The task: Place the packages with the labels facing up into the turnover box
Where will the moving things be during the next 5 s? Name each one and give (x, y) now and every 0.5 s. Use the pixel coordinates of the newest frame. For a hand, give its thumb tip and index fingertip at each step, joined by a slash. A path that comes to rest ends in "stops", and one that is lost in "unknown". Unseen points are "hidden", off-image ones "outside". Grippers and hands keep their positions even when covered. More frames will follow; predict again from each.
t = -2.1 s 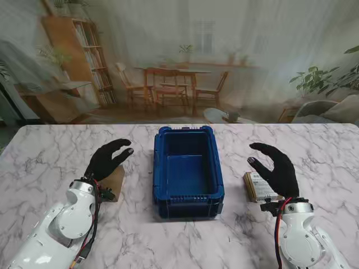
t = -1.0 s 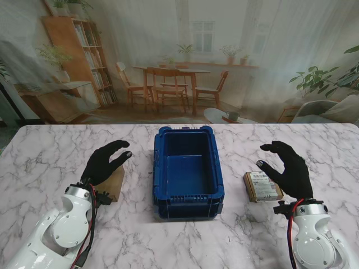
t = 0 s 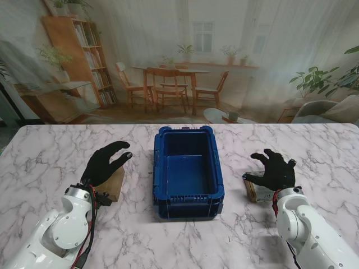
flat cardboard package with label: (263, 187) (263, 187) (263, 187) (263, 187) (263, 188) (263, 187) (263, 172) (252, 147) (229, 135) (205, 131) (197, 133)
right hand: (243, 177)/(251, 156) (238, 180)/(246, 160) (238, 182)/(247, 163) (237, 185)/(247, 166) (240, 186)/(250, 169) (242, 182)/(251, 167) (241, 166)/(252, 152) (231, 143)/(242, 129) (207, 131)/(218, 117) (183, 126)/(195, 113) (175, 127)/(188, 116)

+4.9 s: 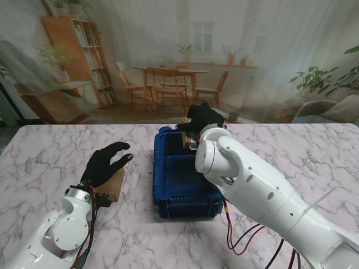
flat cardboard package with label: (197, 133) (193, 134) (191, 135) (188, 155) (187, 165) stops
left hand: (132, 156)/(130, 147) (132, 157)/(130, 147) (132, 157)/(130, 147) (132, 157)/(130, 147) (132, 157)/(130, 147) (132, 157)/(130, 147) (132, 156)/(130, 147) (134, 157)/(131, 147) (134, 157)/(131, 148) (131, 155)/(127, 147) (118, 156)/(113, 145)
right hand: (176, 127)/(189, 115) (173, 126)/(186, 116) (170, 127)/(186, 117) (168, 130)/(185, 117) (166, 128)/(183, 115) (174, 117)/(191, 102) (214, 126)/(231, 108) (238, 141)/(259, 124) (241, 153)/(260, 142) (243, 156)/(261, 147) (244, 156)/(261, 147)

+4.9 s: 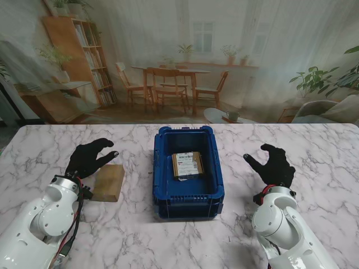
thick brown cardboard box: (108, 183) (108, 183) (108, 183) (108, 183) (108, 183) (107, 183) (104, 184) (103, 185) (104, 183) (101, 185) (101, 180)
left hand: (118, 153)/(113, 144) (119, 171)/(113, 150) (124, 180)/(117, 157) (127, 187)/(120, 163) (126, 188)/(122, 163) (123, 190)/(122, 166) (118, 191)/(120, 168) (117, 191)/(120, 168) (120, 191)/(122, 165) (117, 191)/(120, 168) (117, 183)/(121, 163)

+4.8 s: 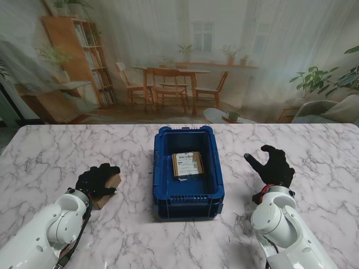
thick brown cardboard box: (100, 187) (102, 169) (106, 150) (139, 125) (164, 119) (183, 117) (189, 121) (193, 123) (195, 122) (200, 125) (203, 128)
left hand: (116, 191)/(119, 170) (119, 172)/(122, 151) (123, 151)/(126, 132) (155, 125)/(156, 102) (179, 119)/(180, 93) (197, 116)/(198, 89) (203, 120)/(204, 93) (206, 122)/(207, 95) (210, 120)/(211, 94) (215, 123)/(216, 98) (217, 127)/(218, 100)
right hand: (245, 155)/(261, 148) (243, 154)/(259, 146) (242, 153)/(257, 143) (233, 148)/(248, 130) (214, 147)/(227, 126) (196, 147)/(207, 124) (192, 144)/(205, 121) (194, 143)/(205, 122) (192, 149)/(201, 125) (191, 146)/(203, 127) (192, 146)/(207, 129)

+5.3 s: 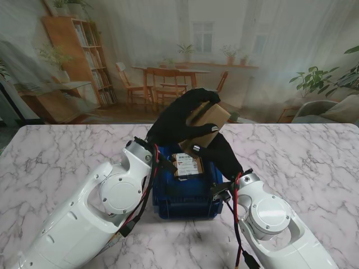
thick brown cardboard box: (204, 129) (204, 131) (206, 132) (206, 130) (208, 130) (215, 131) (217, 141) (209, 142) (204, 146) (201, 147) (200, 149)
left hand: (218, 128)/(219, 101) (212, 129)/(214, 100) (207, 130)/(209, 102) (202, 131)/(204, 104) (202, 133)/(203, 102) (182, 130)/(183, 96) (178, 142)/(182, 104) (198, 154)/(208, 115) (197, 165)/(211, 121) (197, 166)/(210, 127) (195, 167)/(208, 132)
right hand: (194, 147)/(209, 129) (196, 151)/(212, 128) (201, 151)/(213, 129) (203, 150)/(216, 126) (204, 150)/(219, 125) (212, 154)/(228, 123) (215, 164)/(229, 129) (210, 163)/(221, 129) (204, 165)/(214, 131) (201, 167)/(210, 132) (200, 168)/(208, 132)

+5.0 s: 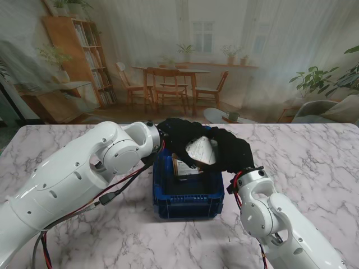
thick brown cardboard box: (200, 149) (200, 149) (201, 150) (202, 150) (197, 148) (194, 158) (188, 168) (190, 171) (191, 175) (186, 187) (186, 187)
left hand: (195, 167)/(208, 132) (195, 167)/(208, 133) (197, 167)/(209, 133) (199, 166)/(204, 132) (196, 163)/(197, 131) (194, 173)/(194, 140) (188, 182)/(190, 149) (190, 187)/(191, 153) (191, 189)/(192, 157) (190, 189)/(199, 151) (189, 184)/(197, 146)
right hand: (200, 168)/(208, 132) (201, 168)/(209, 133) (199, 165)/(209, 133) (197, 168)/(206, 133) (228, 154)/(246, 124) (250, 158)/(272, 135) stops

